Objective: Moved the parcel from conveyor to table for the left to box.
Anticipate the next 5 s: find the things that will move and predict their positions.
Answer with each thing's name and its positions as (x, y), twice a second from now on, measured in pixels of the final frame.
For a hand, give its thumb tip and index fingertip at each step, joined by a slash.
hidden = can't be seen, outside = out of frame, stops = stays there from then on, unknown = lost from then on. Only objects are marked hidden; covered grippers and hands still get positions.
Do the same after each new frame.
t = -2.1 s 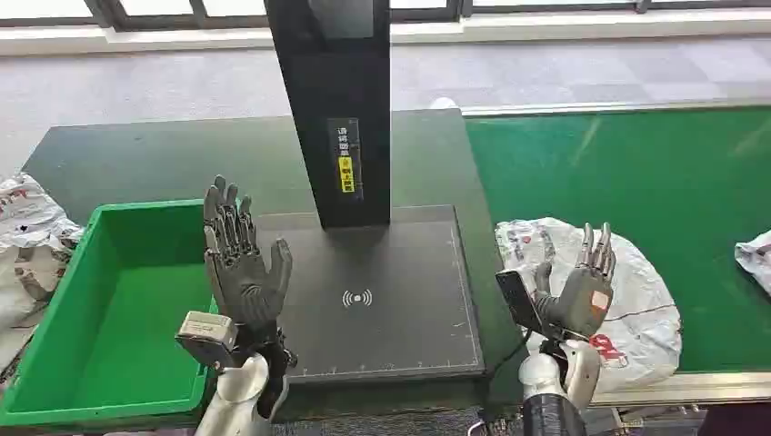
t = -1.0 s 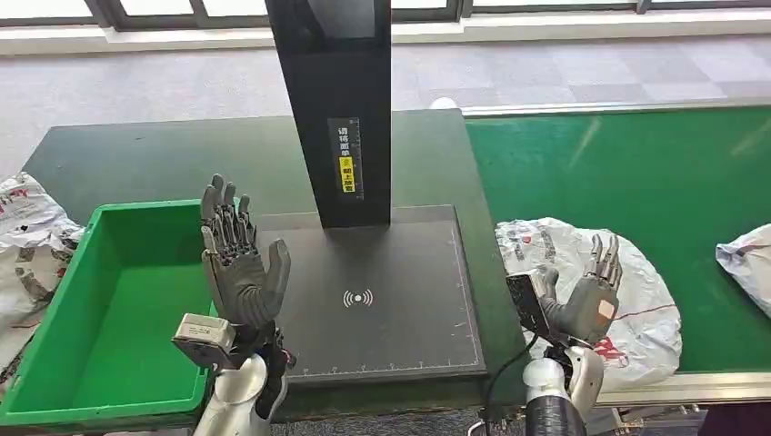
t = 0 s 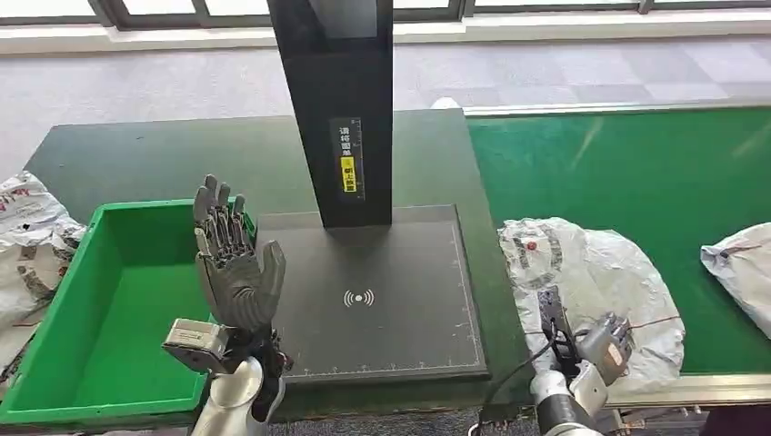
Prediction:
white parcel with red print: (593, 302) (591, 302) (578, 302) (570, 299) (577, 274) (503, 217) (407, 229) (385, 255) (388, 266) (392, 271) (397, 277)
white parcel with black logo: (746, 276) (743, 278) (739, 281) (737, 285) (734, 284) (732, 287) (729, 291) (725, 294) (720, 297) (714, 298) (708, 299)
left robot hand: (272, 243)/(239, 196) (265, 242)/(231, 195) (265, 243)/(231, 196) (266, 243)/(232, 197) (271, 245)/(238, 200) (270, 246)/(238, 202) (269, 247)/(236, 202) (270, 247)/(238, 202) (289, 253)/(251, 205) (324, 271)/(299, 233) (362, 292)/(354, 268)
right robot hand: (571, 322)/(611, 314) (573, 323)/(615, 318) (576, 323)/(608, 324) (574, 324)/(600, 327) (590, 296)/(618, 294) (550, 269)/(573, 258) (472, 264)/(493, 246) (445, 265)/(461, 245) (450, 265)/(466, 230) (452, 267)/(468, 229) (453, 270)/(468, 233)

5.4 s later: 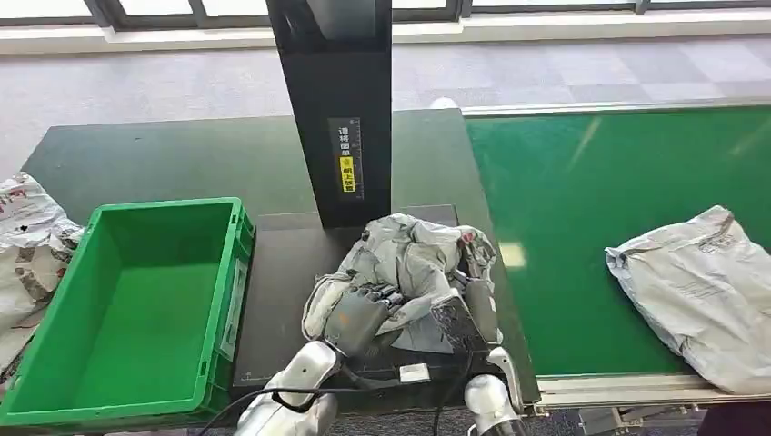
white parcel with red print: (400, 281) (328, 203) (257, 159) (214, 169) (208, 185) (188, 223) (160, 237) (101, 230) (80, 221) (89, 212) (96, 218)
white parcel with black logo: (702, 300) (696, 301) (688, 301) (680, 301) (673, 301) (665, 301) (658, 302) (651, 302) (643, 302) (634, 303) (626, 304)
left robot hand: (393, 308)/(399, 295) (294, 265)/(287, 244) (203, 244)/(187, 216) (159, 244)/(139, 218) (172, 232)/(148, 211) (169, 258)/(139, 239) (136, 277)/(101, 258) (55, 290)/(31, 280) (14, 289)/(0, 280) (15, 277)/(0, 265) (26, 272)/(2, 259)
right robot hand: (454, 272)/(467, 236) (453, 271)/(468, 236) (452, 270)/(469, 234) (452, 266)/(470, 231) (453, 264)/(471, 230) (456, 265)/(475, 230) (458, 265)/(477, 230) (462, 265)/(481, 232) stops

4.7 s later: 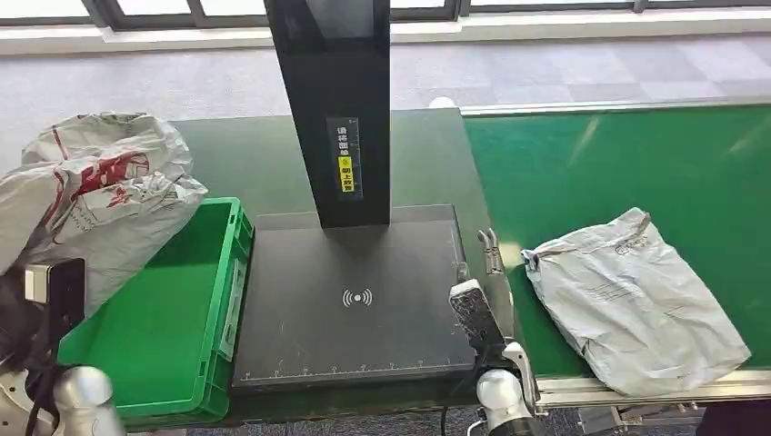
white parcel with red print: (92, 210) (98, 223) (98, 235) (89, 245) (110, 244) (138, 240) (167, 237) (180, 231) (191, 224) (128, 252) (92, 264)
white parcel with black logo: (630, 303) (623, 304) (615, 305) (609, 305) stops
left robot hand: (17, 272)/(0, 259) (33, 271)/(3, 258) (40, 272)/(4, 261) (35, 276)/(1, 269) (49, 273)/(3, 259) (69, 268)/(7, 244) (89, 264)/(11, 228) (113, 253)/(25, 220) (137, 241)/(41, 214) (74, 244)/(16, 228) (26, 251)/(0, 240)
right robot hand: (463, 265)/(482, 232) (465, 264)/(484, 232) (467, 264)/(487, 233) (470, 266)/(490, 236) (474, 267)/(493, 237) (477, 268)/(497, 239) (480, 270)/(500, 241) (481, 270)/(500, 241) (481, 270)/(499, 241) (478, 273)/(497, 245) (476, 275)/(496, 248)

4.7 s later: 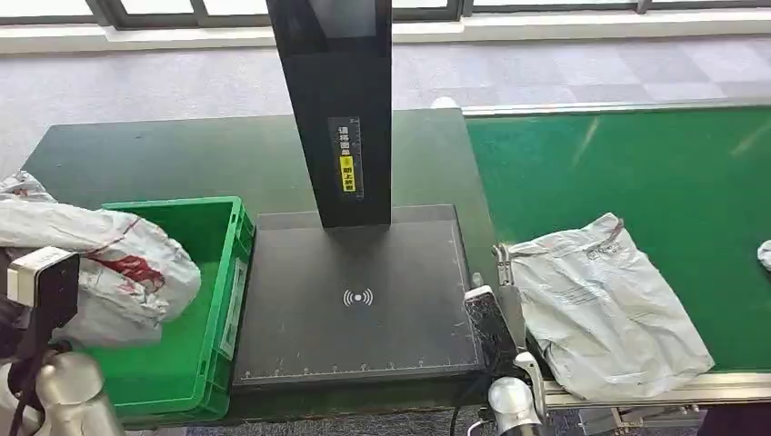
white parcel with red print: (84, 272) (96, 259) (122, 270) (147, 280) (154, 282) (131, 271) (108, 260) (97, 235) stops
narrow plain white parcel: (766, 257) (763, 261) (759, 266) (756, 270) (753, 274) (749, 277) (746, 281) (741, 286) (738, 290) (735, 294) (731, 299)
left robot hand: (30, 247)/(0, 236) (24, 253)/(0, 243) (77, 255)/(37, 231) (131, 258)/(74, 219) (169, 252)/(110, 204) (186, 235)/(145, 184) (202, 218)/(179, 164) (173, 173)/(149, 118) (79, 99)/(31, 39) (24, 55)/(0, 72) (14, 57)/(0, 79)
right robot hand: (476, 275)/(496, 247) (476, 275)/(495, 248) (479, 274)/(497, 247) (482, 274)/(499, 246) (484, 274)/(500, 246) (482, 276)/(499, 248) (481, 277)/(499, 249) (487, 282)/(503, 254) (499, 290)/(517, 265) (514, 295)/(534, 271) (518, 294)/(538, 270)

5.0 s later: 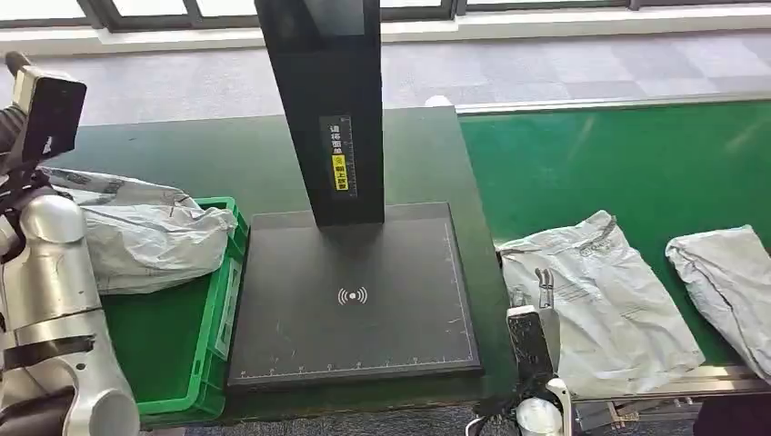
white parcel with black logo: (598, 306) (598, 306) (599, 306) (600, 307) (599, 309) (593, 310) (578, 312) (611, 281) (657, 241) (576, 238) (496, 235)
narrow plain white parcel: (731, 299) (728, 305) (724, 311) (718, 314) (713, 315) (705, 316) (694, 317) (691, 318) (690, 320) (680, 321) (670, 322)
left robot hand: (14, 57)/(0, 79) (103, 155)/(82, 121) (204, 241)/(177, 169) (237, 247)/(220, 179) (244, 248)/(228, 183) (250, 249)/(232, 186) (253, 254)/(232, 193) (256, 255)/(233, 197) (258, 255)/(235, 200) (265, 258)/(245, 203) (271, 260)/(253, 206)
right robot hand: (518, 294)/(538, 270) (535, 284)/(573, 252) (577, 270)/(622, 230) (607, 278)/(658, 254) (597, 291)/(636, 286) (585, 298)/(618, 298) (583, 298)/(610, 304) (618, 289)/(649, 290) (663, 279)/(699, 271) (596, 271)/(633, 262) (529, 263)/(565, 253)

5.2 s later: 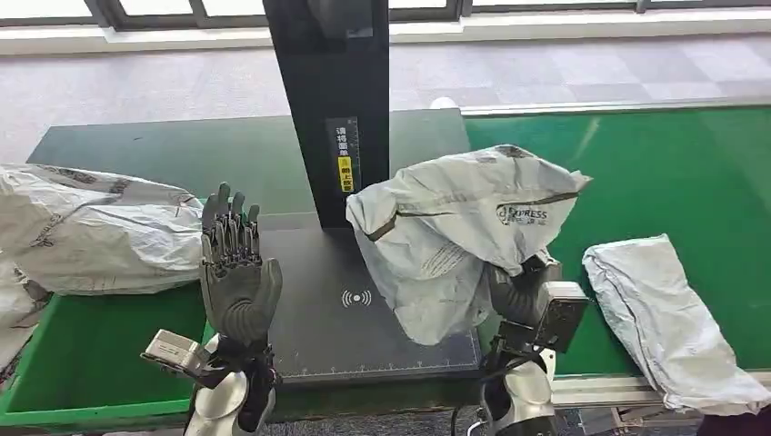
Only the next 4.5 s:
white parcel with black logo: (463, 236) (420, 255) (402, 275) (420, 277) (420, 277) (421, 278) (422, 278) (428, 282) (435, 287) (443, 293)
narrow plain white parcel: (666, 323) (655, 324) (646, 324) (635, 325) (625, 325) (615, 325) (604, 325) (595, 325) (586, 326) (577, 326)
left robot hand: (272, 260)/(254, 206) (272, 260)/(255, 206) (277, 260)/(260, 206) (282, 260)/(264, 208) (301, 265)/(283, 210) (339, 261)/(319, 205) (376, 257)/(355, 200) (397, 266)/(382, 213) (406, 283)/(401, 238) (416, 301)/(420, 264)
right robot hand: (502, 260)/(534, 249) (460, 271)/(488, 251) (447, 271)/(471, 254) (470, 245)/(494, 212) (492, 235)/(526, 195) (569, 246)/(626, 209) (647, 258)/(726, 223) (673, 260)/(764, 221) (664, 256)/(761, 207) (655, 252)/(758, 194)

